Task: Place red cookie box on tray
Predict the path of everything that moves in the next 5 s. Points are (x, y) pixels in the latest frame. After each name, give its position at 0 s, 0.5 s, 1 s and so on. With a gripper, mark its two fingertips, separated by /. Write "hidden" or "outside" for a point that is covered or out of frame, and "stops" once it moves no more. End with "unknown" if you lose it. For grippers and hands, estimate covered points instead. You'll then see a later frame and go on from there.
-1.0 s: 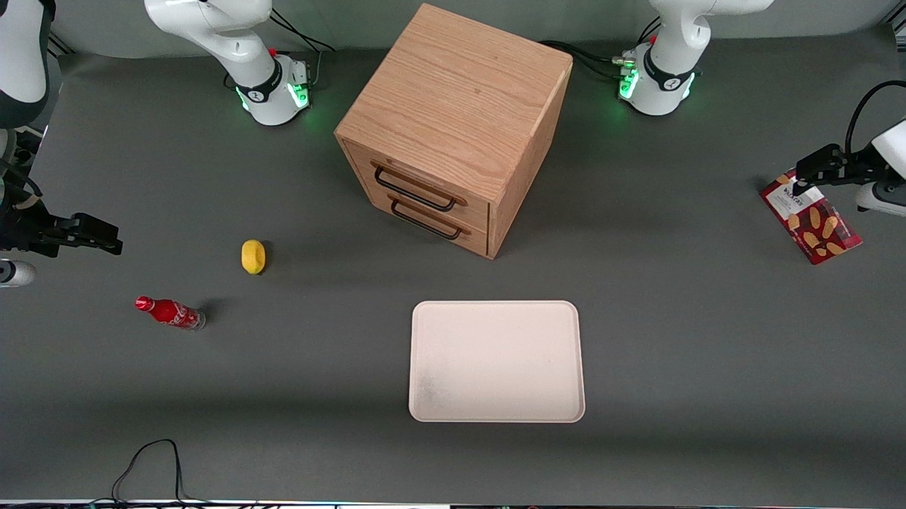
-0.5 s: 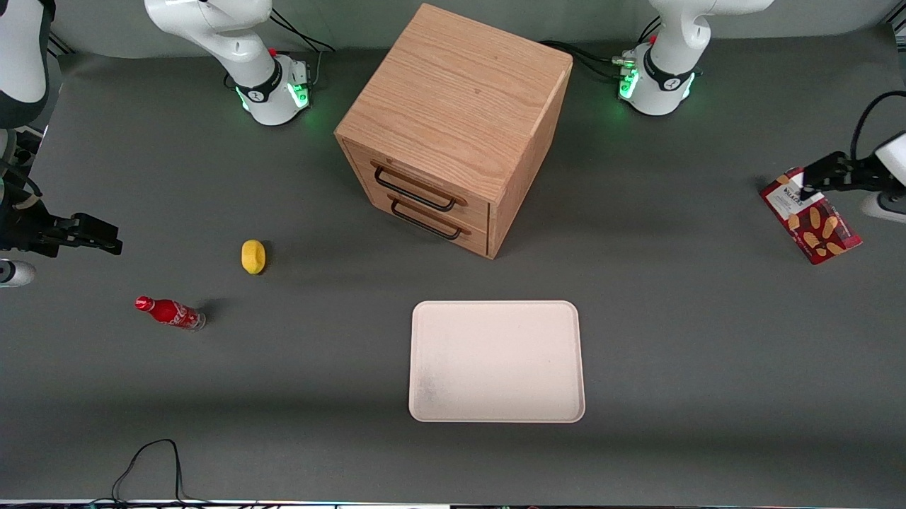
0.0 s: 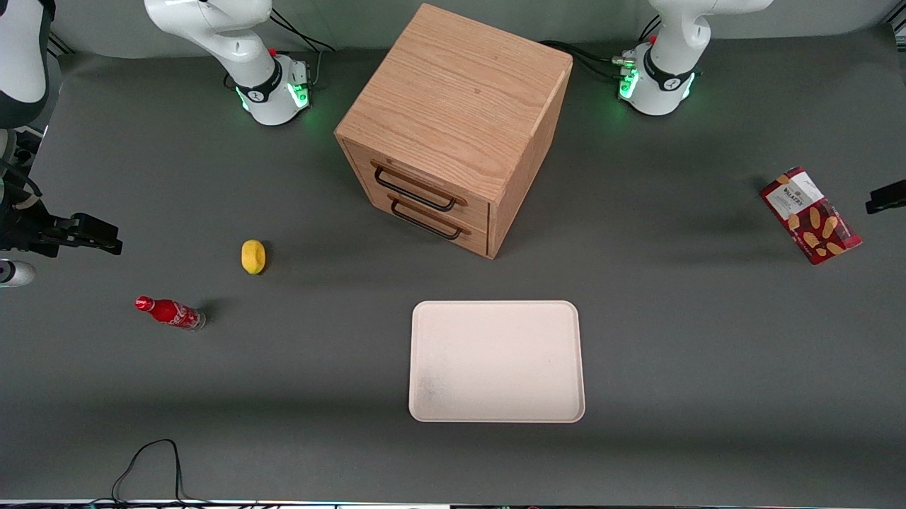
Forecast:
red cookie box: (811, 216) (811, 216) (811, 216) (811, 216) (832, 226) (831, 236) (725, 267) (632, 312) (590, 340) (566, 358) (566, 358)
gripper: (870, 208)/outside (842, 222)/(881, 206) (816, 219)/(849, 201) (810, 216)/(818, 212) (831, 227)/(832, 226) (834, 237)/(836, 237) (733, 264)/(735, 265) (622, 314)/(624, 314) (580, 347)/(581, 347) (565, 358)/(568, 358) (568, 363)/(604, 359)

